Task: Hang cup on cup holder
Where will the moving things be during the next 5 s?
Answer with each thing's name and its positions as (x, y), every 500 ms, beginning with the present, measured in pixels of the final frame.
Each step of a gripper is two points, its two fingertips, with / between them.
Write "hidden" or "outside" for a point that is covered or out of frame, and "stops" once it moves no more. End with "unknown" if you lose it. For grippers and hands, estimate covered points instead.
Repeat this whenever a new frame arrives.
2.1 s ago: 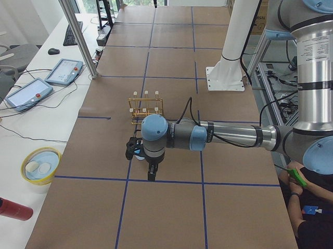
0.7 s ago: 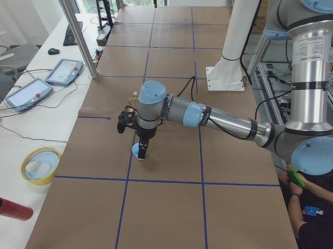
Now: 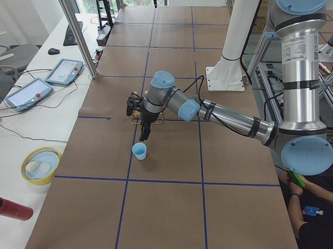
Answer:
robot's left gripper: (141, 140)/(142, 126) (150, 143)/(149, 129) (154, 148)/(152, 134) (157, 155)/(153, 142) (155, 154)/(150, 141) (149, 155)/(145, 142) (146, 155)/(142, 142) (145, 157)/(140, 145) (145, 160)/(141, 148) (145, 162)/(140, 150) (142, 161)/(138, 149)

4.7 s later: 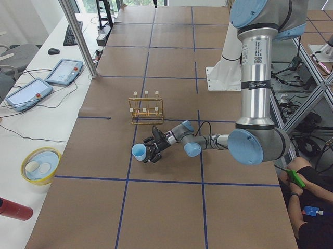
light blue cup: (139, 152) (139, 152) (139, 152) (135, 152) (131, 144) (128, 131) (127, 119) (134, 111) (142, 107) (148, 104) (151, 100)
robot's left gripper: (144, 162)/(139, 150) (141, 161)/(137, 148) (140, 164)/(135, 151) (136, 162)/(132, 153) (123, 151)/(121, 141) (118, 132)/(117, 120) (126, 126)/(124, 112) (134, 113)/(130, 101) (142, 108)/(138, 98) (147, 104)/(142, 97) (150, 99)/(145, 97)

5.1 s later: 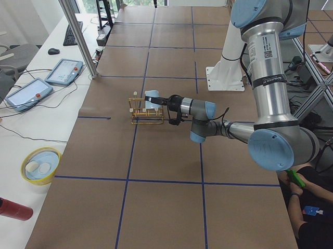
light blue cup: (152, 100) (154, 100) (155, 100) (154, 101) (155, 102) (156, 102) (156, 102) (156, 103) (156, 108) (157, 113) (157, 114)
robot's left gripper: (150, 99)/(145, 98) (152, 97)/(147, 101) (152, 97)/(149, 104) (151, 97)/(148, 105) (152, 97)/(150, 104) stops

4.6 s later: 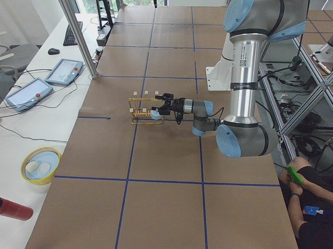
robot's left gripper: (155, 98)/(152, 108) (155, 96)/(151, 105) (154, 89)/(149, 95) (148, 86)/(141, 83) (140, 89)/(132, 81) (129, 103)/(120, 91) (122, 119)/(113, 103) (123, 136)/(116, 118) (125, 157)/(122, 138) (131, 174)/(134, 155) (141, 190)/(146, 171)

